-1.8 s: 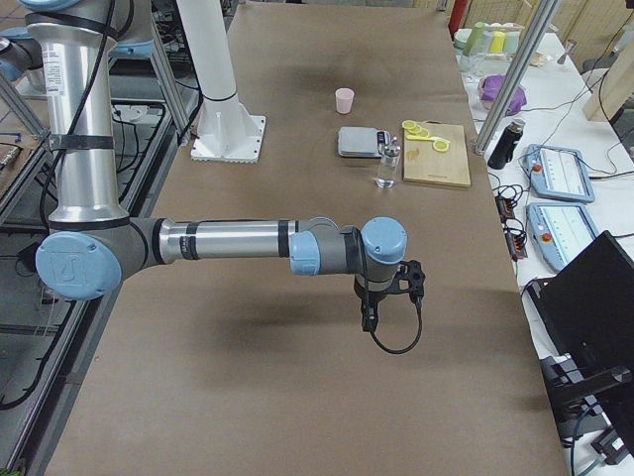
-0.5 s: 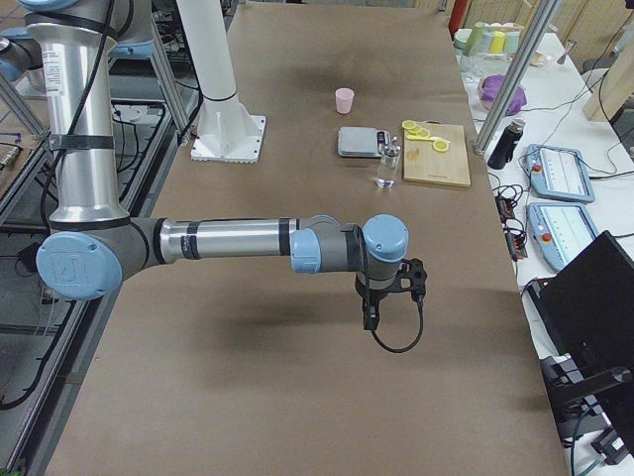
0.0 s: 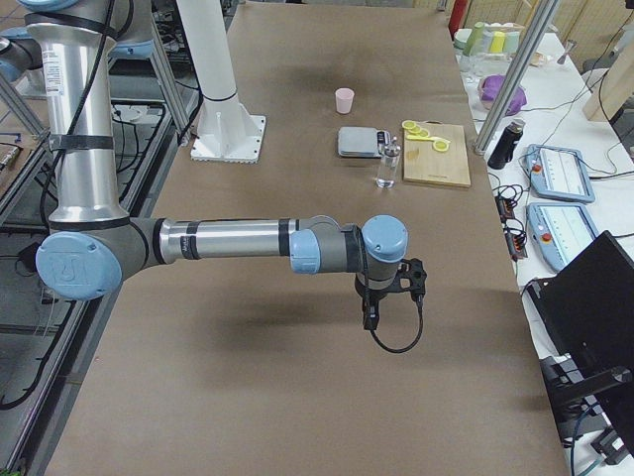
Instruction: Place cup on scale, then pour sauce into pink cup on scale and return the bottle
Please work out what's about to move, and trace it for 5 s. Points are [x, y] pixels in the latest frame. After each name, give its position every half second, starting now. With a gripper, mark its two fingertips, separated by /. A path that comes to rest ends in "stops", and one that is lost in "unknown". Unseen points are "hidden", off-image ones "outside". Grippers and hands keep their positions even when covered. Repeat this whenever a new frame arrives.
pink cup: [344, 100] [344, 100] [344, 100] [344, 100] [344, 100] [344, 100] [344, 100] [344, 100] [349, 98] [356, 96] [365, 100]
robot's left gripper: outside outside outside [366, 15]/[368, 23] [355, 57]/[359, 66] [345, 76]/[348, 86] [341, 85]/[344, 95] [339, 91]/[341, 99] [342, 95]/[342, 96] [354, 88]/[354, 88] [363, 95]/[364, 96]
robot's right gripper: [366, 288]/[367, 322] [367, 287]/[368, 321] [367, 284]/[369, 318] [367, 283]/[369, 317] [367, 283]/[369, 317] [367, 283]/[369, 317] [366, 283]/[369, 316] [366, 283]/[368, 316] [366, 282]/[369, 316] [368, 277]/[371, 310] [379, 254]/[388, 286]

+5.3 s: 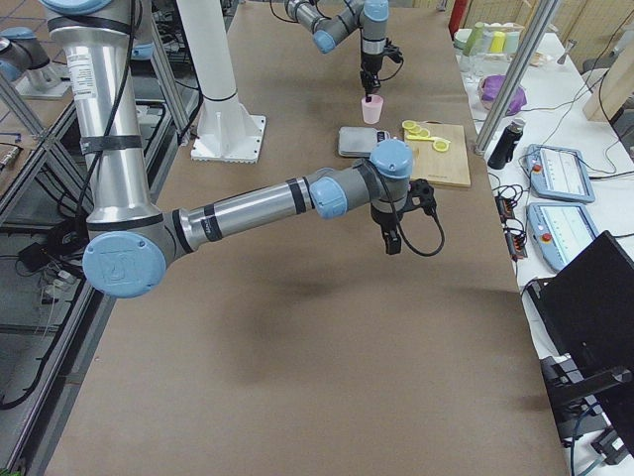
pink cup: [371, 109] [361, 125] hidden hidden hidden hidden [360, 128] stops
robot's left gripper: [367, 104]/[368, 104] [358, 120]/[358, 120] [357, 120]/[358, 122] [365, 95]/[374, 105] [368, 75]/[377, 85] [371, 69]/[380, 80] [373, 58]/[380, 69] [376, 47]/[382, 57] stops
robot's right gripper: [380, 223]/[389, 252] [374, 194]/[382, 221] [373, 185]/[381, 211] [373, 166]/[386, 190] [364, 145]/[378, 166] [352, 144]/[362, 163] [345, 155]/[354, 173] [355, 156]/[363, 174] [368, 154]/[375, 172] [372, 158]/[379, 176] [373, 160]/[380, 178]

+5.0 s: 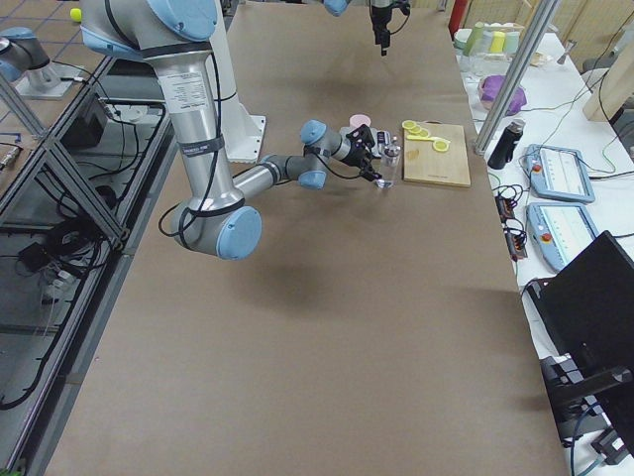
clear glass sauce bottle: [388, 164] [388, 164] [388, 164] [389, 162] [390, 160] [389, 158] [380, 152] [371, 145] [366, 141] stops
robot's left gripper: [376, 47]/[382, 58] [377, 48]/[382, 59] [377, 48]/[382, 59] [377, 49]/[383, 60] [377, 49]/[383, 60] [377, 49]/[383, 60] [377, 49]/[383, 60] [384, 41]/[389, 52] [385, 37]/[390, 49] stops
robot's right gripper: [373, 160]/[380, 178] [378, 159]/[385, 176] [381, 158]/[388, 175] [384, 159]/[391, 175] [386, 159]/[393, 174] [389, 155]/[395, 166] [390, 148]/[397, 157] [369, 141]/[376, 142] [364, 146]/[372, 141] [368, 146]/[375, 137] [371, 148]/[378, 137]

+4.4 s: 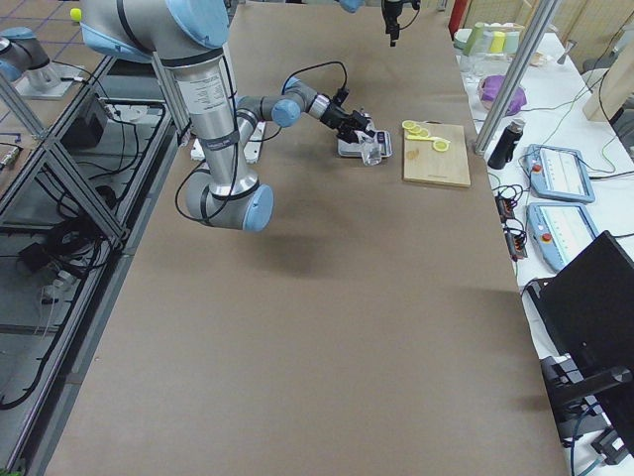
clear glass sauce bottle: [368, 141] [370, 140] [372, 140] [373, 139] [375, 138] [375, 137] [375, 136] [376, 135] [378, 134] [380, 133] [382, 149]
robot's right gripper: [366, 145]/[374, 137] [371, 147]/[378, 137] [373, 145]/[380, 134] [375, 143]/[381, 130] [377, 142]/[382, 129] [378, 142]/[382, 128] [379, 139]/[382, 125] [376, 137]/[381, 126] [378, 133]/[384, 129] [380, 137]/[385, 141] [382, 149]/[385, 160]

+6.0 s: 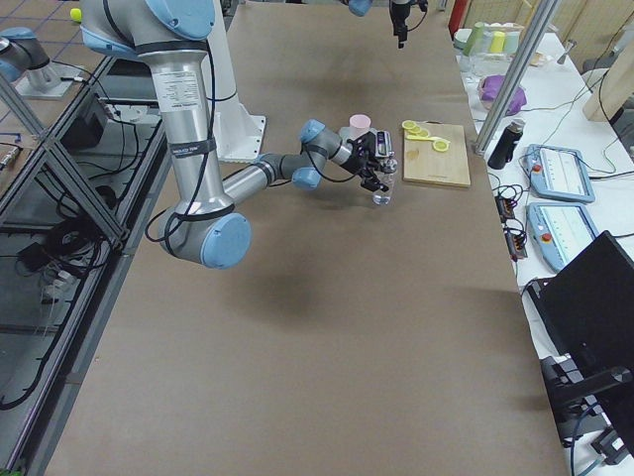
robot's left gripper: [394, 38]/[399, 50] [394, 39]/[399, 50] [394, 39]/[398, 50] [394, 39]/[398, 50] [394, 39]/[398, 50] [394, 39]/[398, 50] [394, 38]/[399, 50] [396, 26]/[397, 38] outside/[392, 7] outside outside/[376, 2]
robot's right gripper: [387, 179]/[387, 192] [384, 181]/[385, 194] [382, 181]/[383, 194] [379, 177]/[380, 195] [374, 175]/[375, 194] [356, 167]/[357, 187] [367, 152]/[370, 172] [398, 189]/[404, 210] [389, 264]/[390, 289] [385, 274]/[387, 302] [384, 280]/[387, 313]

